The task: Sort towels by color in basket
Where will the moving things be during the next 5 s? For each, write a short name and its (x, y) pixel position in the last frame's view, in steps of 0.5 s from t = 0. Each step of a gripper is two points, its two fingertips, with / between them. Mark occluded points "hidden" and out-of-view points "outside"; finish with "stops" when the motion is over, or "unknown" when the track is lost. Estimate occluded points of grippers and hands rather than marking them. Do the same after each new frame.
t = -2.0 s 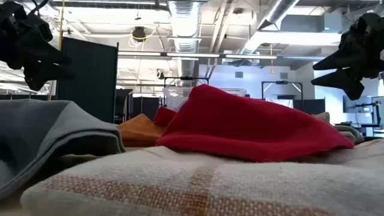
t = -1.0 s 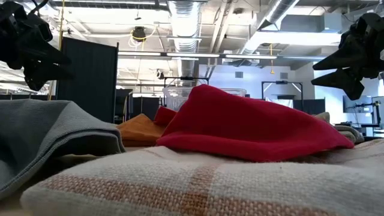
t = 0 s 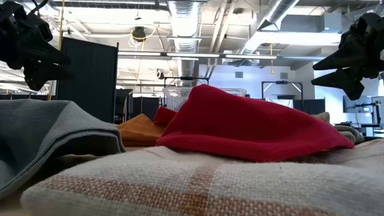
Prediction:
robot's left gripper: (75, 77)/(71, 66) (75, 77)/(71, 66) (75, 77)/(71, 66) (75, 77)/(71, 66) (75, 77)/(71, 66) (75, 77)/(71, 66) (75, 77)/(71, 66) (75, 77)/(71, 66) (75, 77)/(71, 66) (77, 72)/(73, 61) (82, 34)/(71, 21)

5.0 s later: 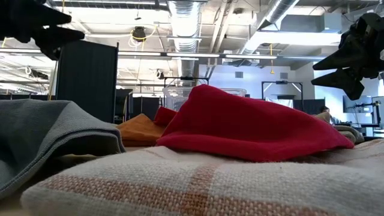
robot's left gripper: (82, 34)/(71, 21) (86, 41)/(75, 30) (86, 37)/(73, 25) (97, 56)/(86, 51) (118, 55)/(106, 53) (136, 47)/(126, 44) (151, 50)/(146, 48) (148, 74)/(143, 75) (151, 103)/(148, 111) (150, 115)/(150, 122) (153, 136)/(153, 145)
robot's right gripper: (312, 69)/(311, 83) (312, 69)/(311, 83) (312, 67)/(310, 81) (305, 40)/(303, 57) (317, 11)/(306, 33) outside/(307, 4) outside outside (185, 61)/(190, 64) (169, 110)/(173, 104) (176, 129)/(181, 123)

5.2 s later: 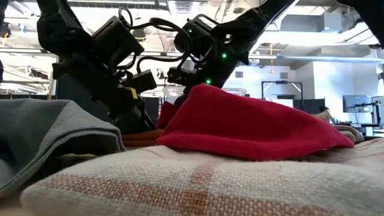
red towel: (178, 119) (180, 110) (183, 101) (183, 97) (181, 97) (178, 104) (175, 110) stops
orange towel: (159, 136) (161, 132) (163, 129) (164, 127) (164, 127) (163, 128) (162, 129) stops
robot's left gripper: (153, 136)/(153, 145) (147, 141)/(147, 150) (145, 144)/(144, 153) stops
robot's right gripper: (177, 128)/(180, 125) (177, 111)/(177, 111) (182, 97)/(182, 97) (183, 91)/(184, 90) (176, 88)/(177, 88) (171, 98)/(175, 98) (159, 109)/(167, 107) (169, 91)/(173, 85) (165, 94)/(174, 90) (158, 113)/(167, 108) (159, 117)/(167, 112)

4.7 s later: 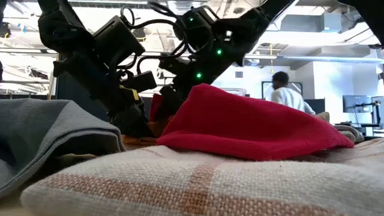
red towel: (174, 113) (175, 109) (178, 102) (195, 81) (203, 56) (213, 37) (278, 28) (361, 22) (380, 31) (382, 39) hidden
orange towel: (162, 132) (162, 131) (163, 129) (171, 120) (174, 128) (174, 130) stops
robot's left gripper: (145, 145)/(144, 153) (146, 145)/(145, 153) (144, 146)/(143, 154) (157, 126)/(157, 131) (161, 84)/(161, 85) (162, 111)/(162, 114) (154, 135)/(153, 141) stops
robot's right gripper: (156, 116)/(166, 110) (161, 115)/(166, 112) (163, 91)/(163, 91) (186, 59)/(186, 59) (197, 18)/(198, 18) outside outside outside outside outside outside

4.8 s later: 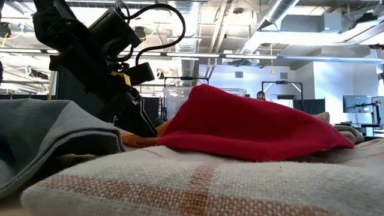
orange towel: (174, 133) (174, 133) (174, 133) (174, 132) (174, 132) (174, 131) (174, 131) (175, 132) (175, 132) (188, 115) (203, 90)
robot's left gripper: (155, 135)/(154, 140) (155, 135)/(154, 140) (155, 135)/(154, 140) (155, 135)/(155, 140) (170, 109)/(169, 112) (177, 98)/(176, 102) (180, 94)/(179, 98) (190, 95)/(187, 96) (210, 125)/(205, 131) (213, 114)/(213, 115) (211, 40)/(211, 40)
robot's right gripper: outside outside outside outside outside outside outside outside outside outside outside/(277, 12)

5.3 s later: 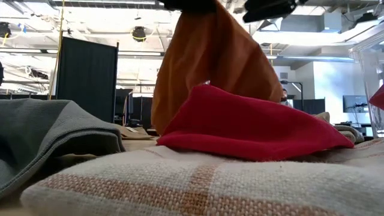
red towel: (379, 97) (379, 97) (379, 97) (379, 97) (379, 97) (379, 97) (379, 97) (379, 97) (379, 98) (380, 118) (380, 119)
orange towel: (213, 71) (219, 60) (226, 48) (221, 42) (221, 34) (246, 18) (312, 2) (382, 2) hidden hidden hidden
robot's left gripper: (215, 9)/(215, 9) outside outside outside outside outside (190, 2)/outside (175, 44)/(153, 43) (172, 54)/(150, 53) (170, 52)/(148, 50) (172, 50)/(149, 48)
robot's right gripper: (243, 9)/(242, 20) (214, 8)/(217, 26) (192, 4)/(197, 25) (189, 3)/(194, 18) (192, 11)/(192, 13) outside outside outside outside outside outside

